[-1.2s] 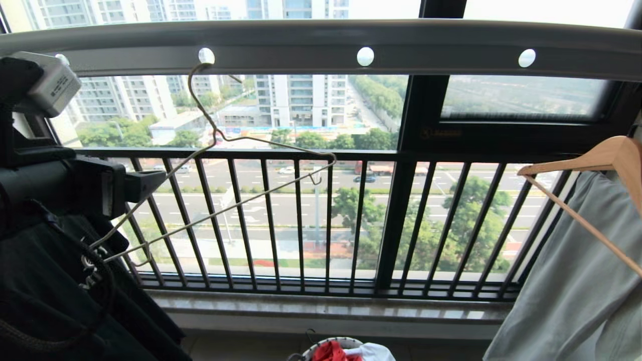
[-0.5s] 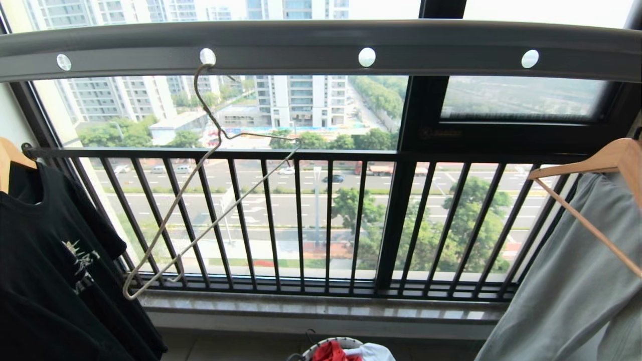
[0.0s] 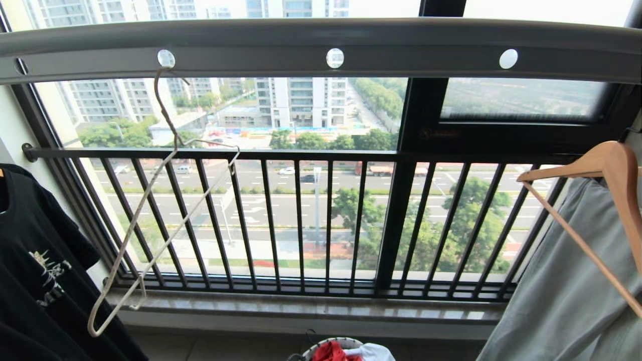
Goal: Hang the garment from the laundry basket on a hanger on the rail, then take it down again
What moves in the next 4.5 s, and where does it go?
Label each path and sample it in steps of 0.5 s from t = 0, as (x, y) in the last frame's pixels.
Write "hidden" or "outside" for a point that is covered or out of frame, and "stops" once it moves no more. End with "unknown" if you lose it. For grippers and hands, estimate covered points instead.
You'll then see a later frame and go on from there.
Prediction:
wire clothes hanger: (167, 202) (179, 203) (204, 190) (236, 178) (238, 177) (223, 185) (208, 192) (201, 196) (204, 196) (220, 196)

